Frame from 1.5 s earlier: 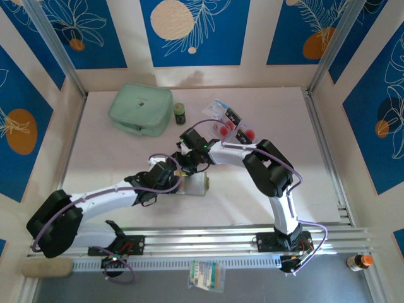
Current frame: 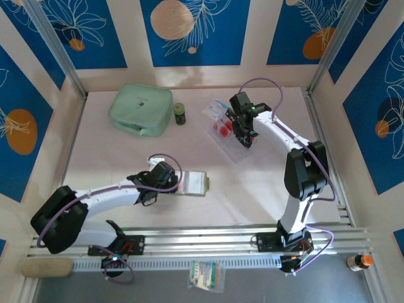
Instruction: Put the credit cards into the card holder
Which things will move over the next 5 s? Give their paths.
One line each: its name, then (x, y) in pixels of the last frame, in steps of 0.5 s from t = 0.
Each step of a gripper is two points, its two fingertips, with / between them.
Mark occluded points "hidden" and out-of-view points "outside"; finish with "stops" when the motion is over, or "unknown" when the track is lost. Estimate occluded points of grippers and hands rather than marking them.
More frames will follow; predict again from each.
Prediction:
black credit card: (244, 138) (243, 139) (240, 138) (236, 135) (201, 170) (194, 170) (192, 172) (191, 174) (191, 176) stops
robot's left gripper: (149, 180)/(171, 180) (149, 180)/(171, 180) (149, 179)/(171, 179) (151, 171)/(173, 171) (149, 171)/(172, 173) (152, 171)/(175, 173) (153, 172)/(175, 174) (152, 176)/(173, 179) (150, 177)/(172, 180) stops
robot's right gripper: (244, 134)/(250, 133) (245, 135)/(247, 135) (243, 133)/(243, 133) (234, 128)/(234, 128) (213, 163)/(213, 163) (198, 167)/(198, 167) (197, 170)/(197, 170) (197, 172)/(197, 172) stops

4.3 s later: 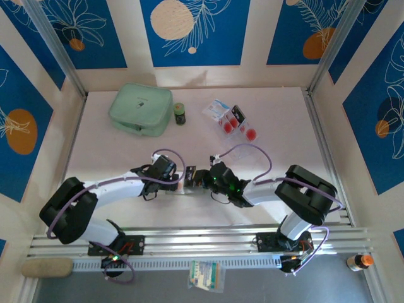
black credit card: (190, 176) (189, 177) (187, 177) (187, 177) (187, 178) (187, 180) (187, 182) (187, 182) (180, 182) (176, 182) (175, 182)
robot's left gripper: (150, 178)/(171, 180) (149, 178)/(171, 180) (149, 178)/(171, 180) (149, 178)/(171, 180) (149, 178)/(171, 180) (149, 179)/(171, 180) (149, 179)/(171, 180) (149, 179)/(171, 180) (149, 179)/(171, 180) (141, 178)/(163, 176) (140, 182)/(162, 180)
robot's right gripper: (196, 174)/(196, 174) (195, 175)/(195, 175) (194, 174)/(194, 174) (194, 174)/(194, 174) (194, 174)/(194, 174) (193, 177)/(193, 177) (193, 179)/(193, 179) (194, 181)/(194, 181) (189, 180)/(189, 180) (185, 179)/(191, 180) (185, 179)/(186, 179)

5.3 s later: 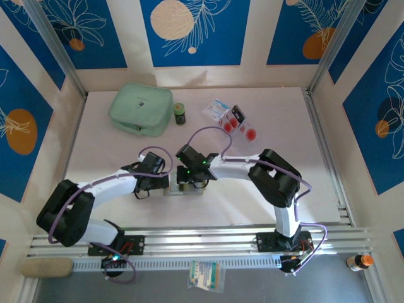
robot's right gripper: (181, 179)/(181, 179) (179, 179)/(179, 179) (182, 176)/(182, 176) (182, 179)/(182, 179) (179, 179)/(179, 179) (180, 180)/(180, 180) (182, 183)/(182, 183) (181, 185)/(181, 185) (178, 185)/(178, 185) (182, 182)/(182, 182) (201, 173)/(210, 173)

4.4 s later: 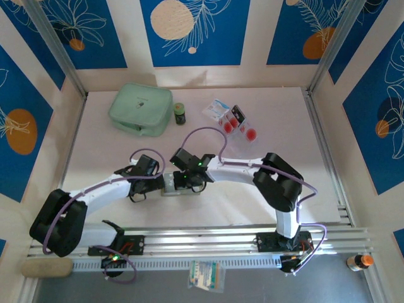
green card holder: (181, 183) (181, 183) (183, 183) (187, 182) (190, 181) (193, 181) stops
black credit card: (170, 183) (170, 183) (172, 183) (176, 182) (179, 181) (182, 180) stops
robot's left gripper: (136, 188)/(158, 182) (139, 184)/(160, 179) (146, 177)/(167, 172) (148, 175)/(169, 169) (152, 176)/(172, 170) (164, 165)/(184, 160) (168, 159)/(187, 155) (170, 160)/(188, 156) (173, 165)/(191, 160) (174, 169)/(191, 163) (174, 171)/(192, 167)
robot's right gripper: (180, 184)/(180, 184) (195, 175)/(203, 174) (202, 173)/(211, 172) (204, 174)/(205, 173) (217, 172)/(217, 172) (218, 165)/(220, 165) (204, 177)/(204, 177) stops

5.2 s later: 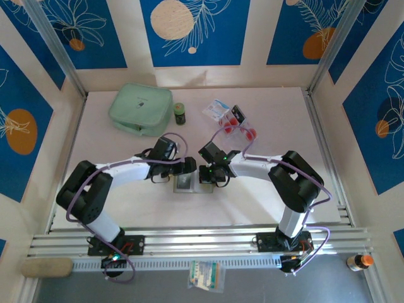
green card holder: (194, 181) (194, 181) (195, 181) (196, 181) (196, 181) (197, 180) (200, 180) (203, 179) stops
robot's left gripper: (176, 172)/(194, 168) (180, 169)/(197, 165) (183, 166)/(198, 159) (183, 166)/(198, 158) (184, 165)/(198, 157) (185, 166)/(199, 158) (197, 164)/(212, 158) (202, 175)/(219, 170) (204, 173)/(221, 168) (191, 148)/(207, 141) (172, 154)/(191, 149)
robot's right gripper: (205, 180)/(205, 180) (205, 179)/(205, 179) (205, 180)/(205, 180) (209, 179)/(209, 179) (212, 173)/(222, 174) (219, 177)/(219, 177) (215, 171)/(217, 172) (232, 163)/(239, 166) (233, 166)/(240, 170) (212, 176)/(215, 176) (203, 173)/(203, 173)

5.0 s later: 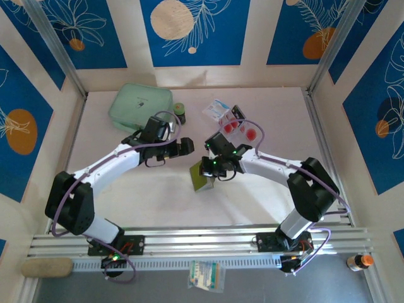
robot's left gripper: (172, 154)/(191, 149) (176, 168)/(196, 166) (178, 172)/(198, 174) stops
robot's right gripper: (202, 173)/(202, 173) (212, 180)/(212, 180) (211, 181)/(211, 181) (211, 181)/(211, 181) (214, 178)/(214, 178) (217, 170)/(221, 170) (211, 170)/(216, 171) (215, 170)/(215, 170) (213, 171)/(213, 171) (209, 173)/(209, 173) (208, 173)/(208, 173)

